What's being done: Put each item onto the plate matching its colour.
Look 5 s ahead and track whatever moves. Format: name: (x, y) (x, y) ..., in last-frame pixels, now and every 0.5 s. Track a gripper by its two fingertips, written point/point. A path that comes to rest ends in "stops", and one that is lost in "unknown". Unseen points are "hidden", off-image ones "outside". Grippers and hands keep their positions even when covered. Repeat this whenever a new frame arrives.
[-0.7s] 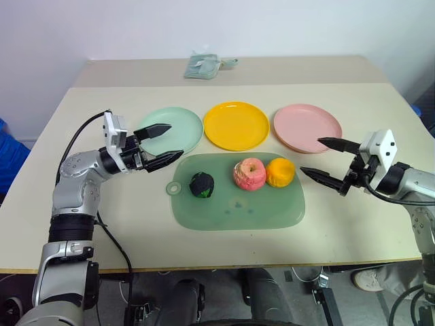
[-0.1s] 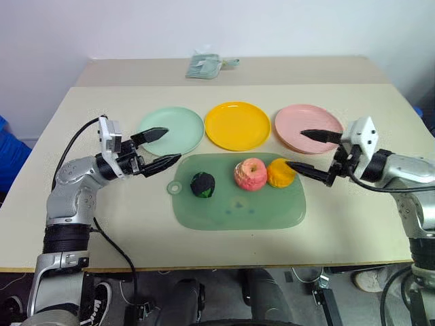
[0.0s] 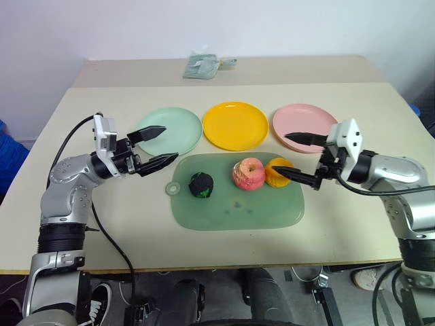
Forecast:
dark green avocado: (202, 185) (202, 185) (198, 172) (188, 139) (178, 116) (172, 127) (169, 132) stops
pink-red apple: (250, 174) (250, 174) (250, 174) (250, 174) (250, 174) (250, 174) (250, 174) (249, 170) (283, 145) (305, 131) (308, 132)
left gripper: (167, 128)/(179, 154) (191, 154)/(197, 183) (201, 157)/(207, 185) (189, 127)/(203, 146) (177, 105)/(198, 117) (173, 119)/(189, 128) (186, 134)/(192, 158) (187, 147)/(192, 173) (187, 139)/(194, 166) (187, 136)/(195, 164) (188, 140)/(195, 168)
right gripper: (284, 136)/(271, 166) (271, 141)/(261, 174) (266, 141)/(256, 176) (272, 136)/(259, 170) (277, 131)/(261, 165) (273, 134)/(257, 166) (256, 146)/(241, 174) (253, 154)/(238, 174) (297, 120)/(276, 131) (305, 121)/(284, 134) (282, 151)/(266, 170)

